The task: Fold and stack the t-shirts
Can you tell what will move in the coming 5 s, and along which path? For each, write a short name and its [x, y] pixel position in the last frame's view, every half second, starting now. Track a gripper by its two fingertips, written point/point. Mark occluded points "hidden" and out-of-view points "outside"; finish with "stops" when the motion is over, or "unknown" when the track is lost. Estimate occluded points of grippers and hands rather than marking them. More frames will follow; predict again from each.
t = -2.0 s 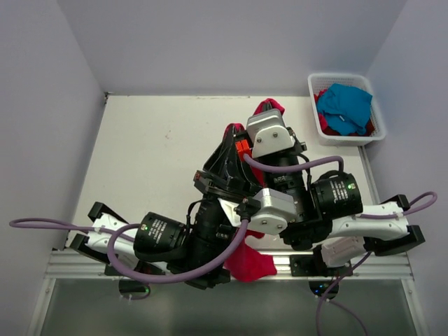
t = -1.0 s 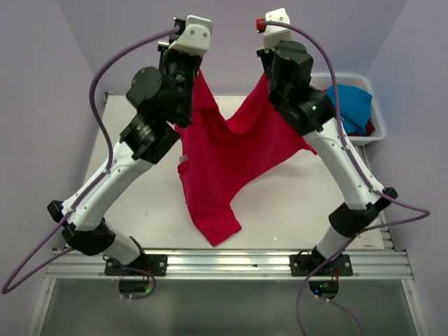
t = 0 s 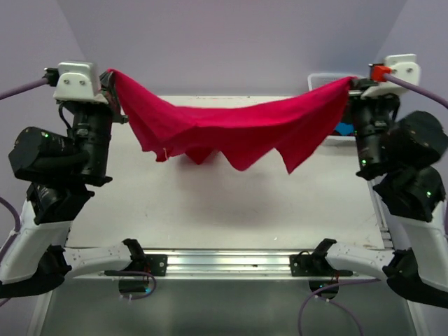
red t-shirt: [234, 127] [235, 182] [214, 144] [210, 133] [210, 129] [221, 159] [210, 185] [211, 194] [215, 182] [217, 178] [223, 170]
robot's left gripper: [115, 70]/[115, 70] [139, 73]/[139, 73] [156, 36]/[156, 36] [137, 76]/[137, 76] [95, 64]/[95, 64] [26, 101]/[26, 101] [89, 82]/[89, 82] [130, 118]/[130, 118] [140, 116]/[140, 116] [147, 105]/[147, 105] [151, 97]/[151, 97]
robot's right gripper: [348, 76]/[348, 76] [311, 81]/[311, 81] [308, 61]/[308, 61] [314, 78]/[314, 78] [341, 81]/[341, 81] [383, 92]/[383, 92] [342, 88]/[342, 88] [290, 124]/[290, 124] [287, 111]/[287, 111] [284, 114]/[284, 114] [293, 109]/[293, 109]

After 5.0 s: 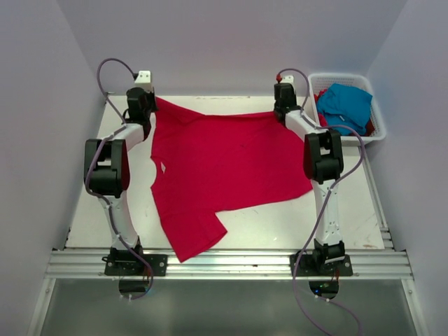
red t-shirt: [223, 169] [224, 172] [225, 173] [225, 176] stops
robot's left gripper: [151, 97]/[151, 97] [151, 108]/[151, 108] [149, 110]/[149, 110] [148, 120]/[148, 120] [151, 129]/[151, 129] [155, 144]/[156, 144] [142, 136]/[165, 131] [171, 139]/[171, 139] [172, 145]/[172, 145] [169, 131]/[169, 131] [172, 143]/[172, 143]
robot's right gripper: [293, 109]/[293, 109] [296, 123]/[296, 123] [299, 121]/[299, 121] [300, 128]/[300, 128] [300, 128]/[300, 128] [299, 129]/[299, 129] [290, 129]/[305, 128] [289, 128]/[289, 128] [286, 137]/[286, 137] [280, 135]/[280, 135] [280, 137]/[280, 137]

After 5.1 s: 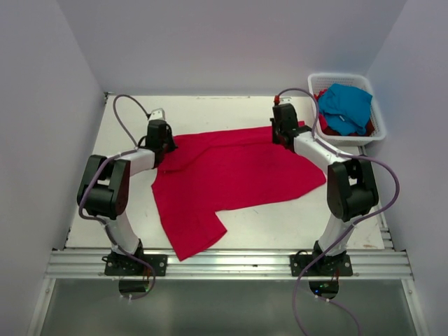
robot's left gripper: [172, 143]/[172, 143] [173, 147]/[173, 147] [175, 157]/[191, 156] [177, 162]/[191, 166] [183, 161]/[195, 165] [188, 157]/[190, 158] [188, 155]/[188, 155] [177, 141]/[177, 141] [167, 141]/[181, 141] [187, 132]/[195, 134] [191, 152]/[196, 154]
robot's right gripper: [279, 137]/[279, 137] [263, 143]/[263, 143] [253, 148]/[253, 148] [252, 156]/[252, 156] [253, 156]/[253, 156] stops

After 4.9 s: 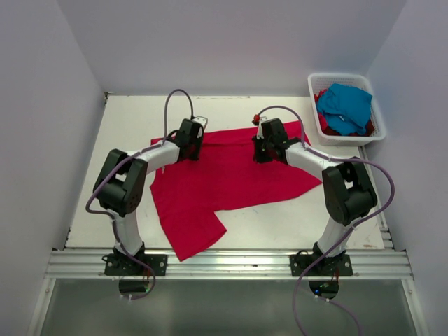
robot's left gripper: [191, 153]/[196, 155] [187, 152]/[193, 154] [184, 148]/[190, 150] [183, 145]/[190, 147] [184, 143]/[185, 144] [185, 145]/[185, 145] [194, 149]/[194, 149] [197, 162]/[197, 162] [198, 163]/[199, 163] [204, 167]/[205, 167] [206, 172]/[208, 172]

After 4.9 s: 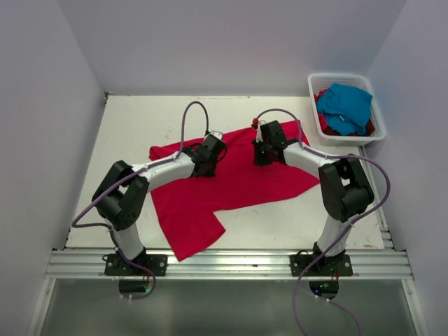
robot's left gripper: [207, 172]/[208, 172] [211, 169]/[213, 170] [201, 166]/[214, 169] [179, 163]/[194, 164] [189, 167]/[191, 167] [190, 168]/[190, 168] [194, 173]/[194, 173] [199, 179]/[199, 179] [191, 180]/[208, 181] [184, 157]/[184, 157] [169, 169]/[178, 167]

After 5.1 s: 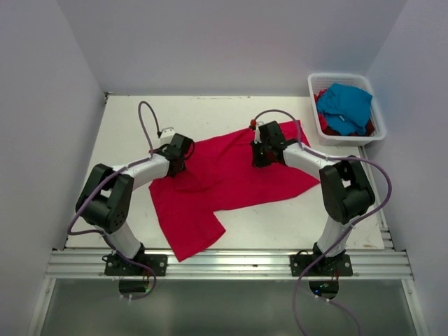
red t-shirt: [225, 182] [225, 182] [225, 182] [225, 183] [225, 184] [225, 184] [223, 181] [216, 167] [210, 166] stops
robot's left gripper: [166, 169]/[175, 166] [164, 172]/[172, 169] [169, 170]/[169, 170] [167, 172]/[167, 172] [160, 176]/[176, 169] [175, 164]/[175, 164] [170, 164]/[170, 164] [166, 144]/[166, 144] [159, 143]/[159, 143] stops
robot's right gripper: [253, 165]/[253, 165] [253, 165]/[253, 165] [253, 165]/[253, 165] [253, 165]/[253, 165] [253, 165]/[253, 165] [260, 161]/[260, 161] [264, 166]/[264, 166] [276, 157]/[276, 157] [280, 136]/[286, 137] [285, 135]/[291, 136] [288, 138]/[293, 139]

